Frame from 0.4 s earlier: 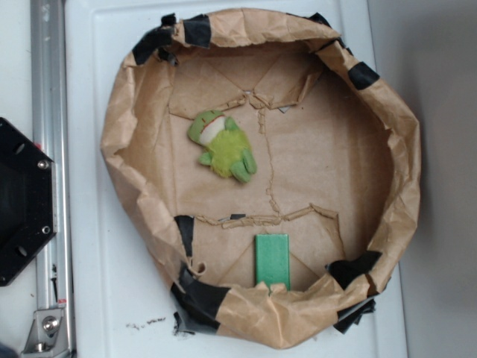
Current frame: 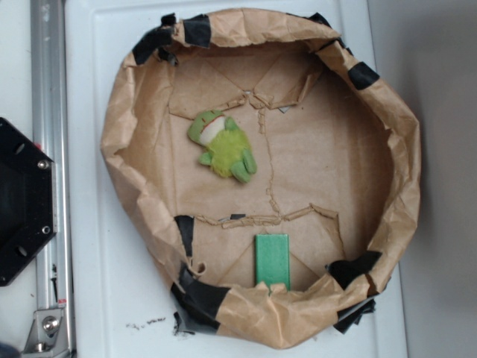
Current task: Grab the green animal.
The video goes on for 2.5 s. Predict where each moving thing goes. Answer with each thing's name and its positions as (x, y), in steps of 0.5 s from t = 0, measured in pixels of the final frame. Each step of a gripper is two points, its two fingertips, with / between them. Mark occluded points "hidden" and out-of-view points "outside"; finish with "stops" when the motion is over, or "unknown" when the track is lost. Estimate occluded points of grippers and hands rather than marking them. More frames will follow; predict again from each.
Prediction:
green plush frog: (223, 145) (223, 145) (223, 145) (225, 145) (231, 139) (240, 140)
robot's right gripper: outside (146, 61)/(144, 161) (231, 80)/(218, 153) (252, 122)/(229, 175) (260, 120)/(243, 166) (269, 102)/(273, 163)

